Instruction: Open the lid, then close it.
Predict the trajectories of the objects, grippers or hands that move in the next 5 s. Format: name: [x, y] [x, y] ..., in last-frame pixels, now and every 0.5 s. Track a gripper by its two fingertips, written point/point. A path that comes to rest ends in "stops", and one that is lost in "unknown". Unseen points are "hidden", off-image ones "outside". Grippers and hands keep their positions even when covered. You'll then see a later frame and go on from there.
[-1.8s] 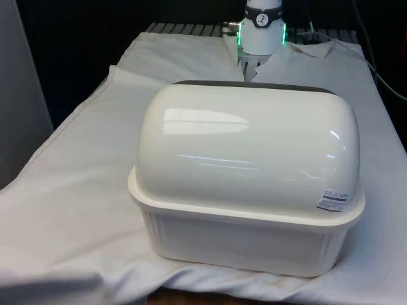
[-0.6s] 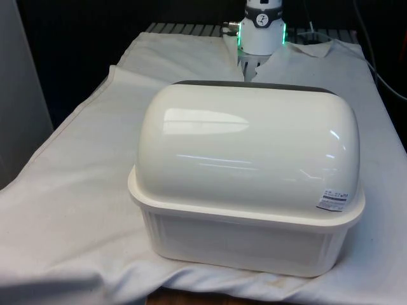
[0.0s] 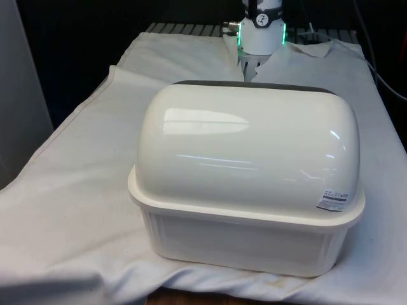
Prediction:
black robot gripper: [251, 18]/[255, 18] [244, 34]/[249, 34] [247, 58]/[251, 58] [245, 80]/[249, 80] [243, 101]/[247, 101] [242, 108]/[245, 108] [240, 111]/[244, 111] [239, 112]/[242, 112] [237, 113]/[241, 113] [238, 113]/[242, 113] [243, 113]/[247, 113]

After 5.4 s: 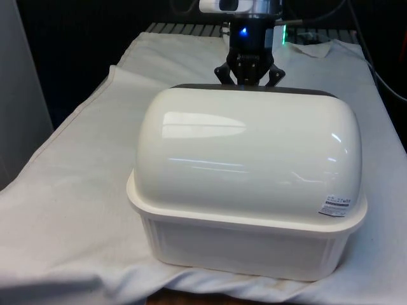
black robot gripper: [247, 114]/[251, 114] [244, 104]/[248, 104] [241, 94]/[246, 94] [238, 85]/[244, 85] [237, 76]/[243, 76] [237, 62]/[244, 62] [240, 61]/[246, 61] [242, 71]/[248, 71] [238, 88]/[245, 88] [244, 87]/[250, 87] [250, 86]/[255, 86]

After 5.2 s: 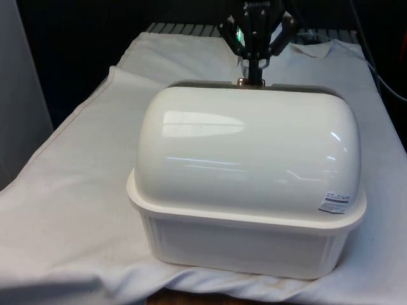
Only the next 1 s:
black robot gripper: [252, 85]/[258, 85] [263, 94]/[269, 94] [270, 100]/[275, 100]

